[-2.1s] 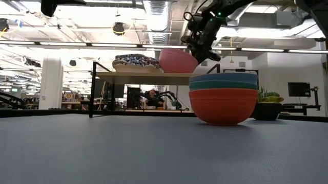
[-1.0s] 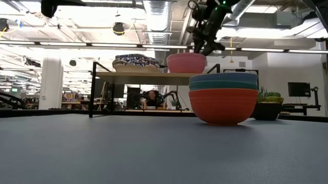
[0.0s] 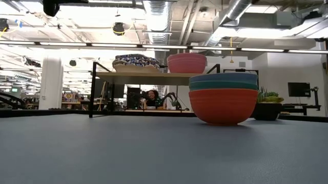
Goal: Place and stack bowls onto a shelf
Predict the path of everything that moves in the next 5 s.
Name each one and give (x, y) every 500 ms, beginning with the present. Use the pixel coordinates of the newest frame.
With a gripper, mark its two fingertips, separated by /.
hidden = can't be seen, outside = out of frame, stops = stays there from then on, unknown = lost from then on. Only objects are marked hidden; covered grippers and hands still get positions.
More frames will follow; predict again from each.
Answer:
blue bowl: (223, 93) (223, 93) (223, 93) (223, 93) (223, 93) (223, 93) (223, 93) (227, 90) (219, 45) (193, 28) (189, 52)
teal green bowl: (223, 100) (223, 100) (223, 100) (223, 100) (223, 100) (223, 100) (223, 100) (227, 99) (215, 97) stops
red-orange bowl: (223, 106) (223, 106) (223, 106) (223, 106) (223, 106) (223, 106) (223, 106) (227, 106) (214, 105) stops
robot's left gripper: outside outside outside outside outside outside outside outside outside outside (102, 0)/outside
robot's right gripper: outside/(253, 5) (256, 37)/(264, 41) (244, 60)/(252, 62) (234, 49)/(241, 53) (231, 64)/(239, 66) (232, 74)/(240, 76) (233, 83)/(238, 84) (239, 78)/(240, 79) (236, 48)/(237, 49) (203, 30)/(204, 31) (201, 55)/(202, 56)

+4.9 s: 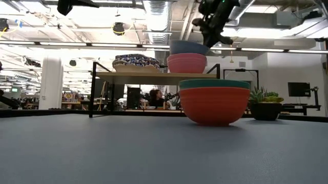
blue bowl: (189, 52) (188, 55) (188, 59) stops
teal green bowl: (215, 99) (215, 99) (215, 99) (215, 99) (214, 89) (212, 74) (211, 58) (212, 42) (208, 29) (200, 18) (191, 33)
red-orange bowl: (214, 106) (214, 106) (214, 106) (214, 106) (214, 105) (215, 103) (216, 103) (222, 106) stops
robot's left gripper: (102, 0)/outside (102, 0)/outside outside (109, 5)/outside (110, 6)/outside (109, 6)/outside (109, 6)/outside (108, 8)/outside (106, 10)/outside stops
robot's right gripper: (202, 52)/(203, 53) (196, 51)/(203, 55) (232, 30)/(240, 35) (234, 70)/(244, 75) (231, 91)/(240, 93) (234, 89)/(236, 90) (227, 63)/(228, 64) (225, 61)/(226, 62) (222, 52)/(223, 54) (207, 27)/(208, 28) (199, 41)/(200, 42)

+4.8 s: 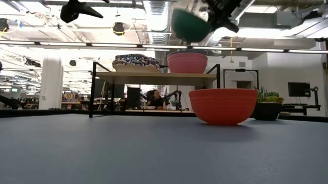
teal green bowl: (191, 26) (190, 44) (191, 57) (191, 56) (191, 55) stops
red-orange bowl: (223, 106) (223, 106) (223, 106) (223, 106) (223, 106) (223, 106) (223, 106) (223, 106) (223, 106) (221, 101) (217, 89)
robot's right gripper: (202, 33)/(203, 34) (201, 51)/(202, 52) (200, 52)/(203, 54) (193, 32)/(198, 37) (190, 46)/(195, 48) (193, 56)/(198, 57) (216, 30)/(221, 33) (238, 60)/(251, 63) (235, 88)/(251, 93) (240, 102)/(249, 105) (233, 97)/(234, 97)

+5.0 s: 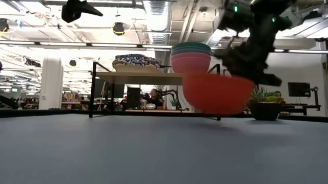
red-orange bowl: (218, 94) (203, 21) (201, 4) (200, 18) (196, 34) (194, 44) (192, 45) (190, 47) (189, 48) stops
robot's left gripper: (106, 8)/outside (105, 9)/outside (105, 8)/outside (111, 0)/outside (111, 2)/outside (111, 2)/outside (109, 4)/outside stops
robot's right gripper: (235, 100)/(236, 101) (211, 27)/(212, 28) (205, 6)/(205, 7) (210, 33)/(211, 33) (206, 45)/(207, 46) (203, 55)/(204, 55) (202, 55)/(203, 56) (199, 52)/(202, 55) (197, 45)/(201, 49) (196, 44)/(202, 51) (190, 31)/(197, 34)

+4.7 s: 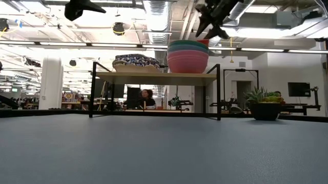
robot's left gripper: (109, 5)/outside (108, 6)/outside (108, 6)/outside (108, 6)/outside (110, 5)/outside (110, 4)/outside (111, 3)/outside outside outside outside outside
robot's right gripper: (195, 37)/(201, 44) (186, 29)/(192, 28) (186, 47)/(191, 46) (182, 42)/(187, 43) (191, 6)/(197, 9) (189, 28)/(196, 30) (187, 29)/(194, 31) outside outside outside outside

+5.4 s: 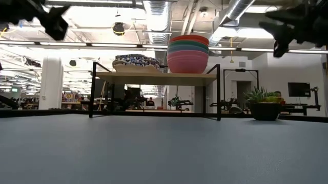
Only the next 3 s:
robot's left gripper: outside (83, 28)/(70, 11) (84, 40)/(74, 23) stops
robot's right gripper: (267, 12)/(260, 22) (264, 25)/(258, 34) (263, 33)/(257, 41) (263, 43)/(257, 50) stops

